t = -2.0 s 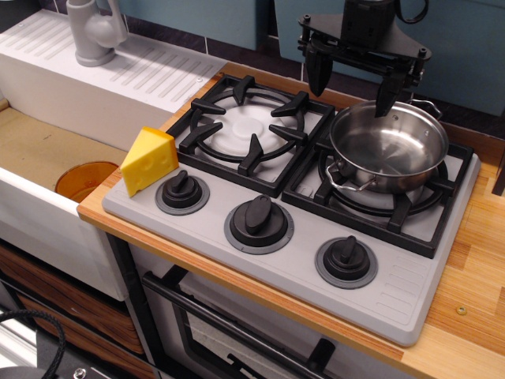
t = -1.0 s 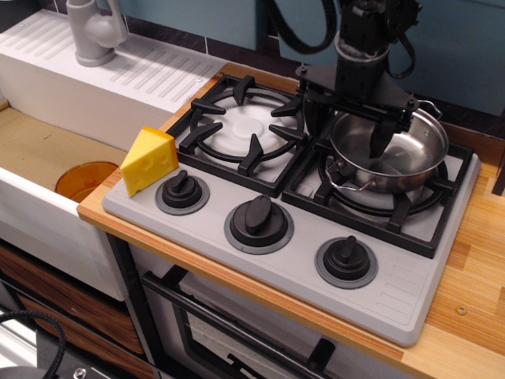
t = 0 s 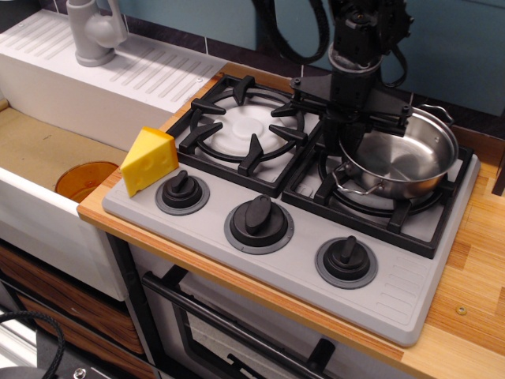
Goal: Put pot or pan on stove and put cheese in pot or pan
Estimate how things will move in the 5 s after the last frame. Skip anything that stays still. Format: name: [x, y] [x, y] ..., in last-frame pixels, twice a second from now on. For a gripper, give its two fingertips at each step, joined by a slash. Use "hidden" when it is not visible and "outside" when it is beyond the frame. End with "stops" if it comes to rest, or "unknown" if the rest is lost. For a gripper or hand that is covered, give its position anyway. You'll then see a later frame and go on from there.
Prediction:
silver metal pot: [397, 154] [398, 148] [344, 100] [301, 79] [262, 77] [253, 90] [250, 101] stops
black robot gripper: [331, 152]/[350, 157] [335, 133]/[352, 137] [285, 85]/[300, 90] [249, 64]/[262, 70] [211, 65]/[224, 72] [202, 76]/[222, 86] [194, 83]/[226, 97] [196, 52]/[237, 70] [209, 10]/[251, 30] [188, 19]/[230, 43] [155, 32]/[199, 62]

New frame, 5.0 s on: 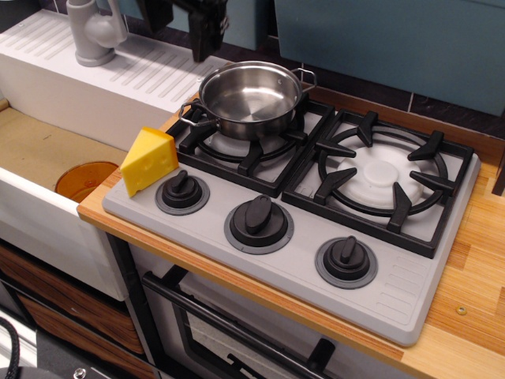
yellow cheese wedge: [149, 159] [149, 159] [149, 159] [149, 159] [150, 159] [150, 159] [155, 157] [159, 146] [163, 135] [166, 135] [159, 128]
black robot gripper: [155, 32]/[199, 62] [131, 73]/[183, 101] [113, 114]/[170, 139] [113, 134]/[165, 157] [119, 151]/[162, 169] [126, 168]/[159, 182] [129, 189]/[148, 195] [125, 170]/[142, 175] [122, 151]/[135, 155] [123, 149]/[136, 153] [114, 135]/[127, 139]

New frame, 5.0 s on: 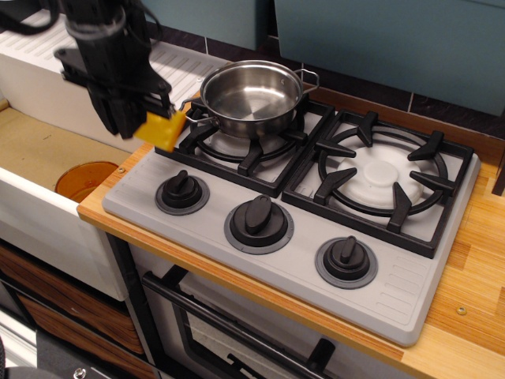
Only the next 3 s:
yellow cheese wedge: [159, 128] [166, 96] [174, 64] [233, 60] [253, 93] stops
black robot gripper: [114, 135]/[127, 139] [122, 102]/[135, 106] [130, 69]/[144, 73] [194, 61]/[209, 65] [215, 69]/[241, 77] [188, 38]/[235, 54] [173, 19]/[232, 41]

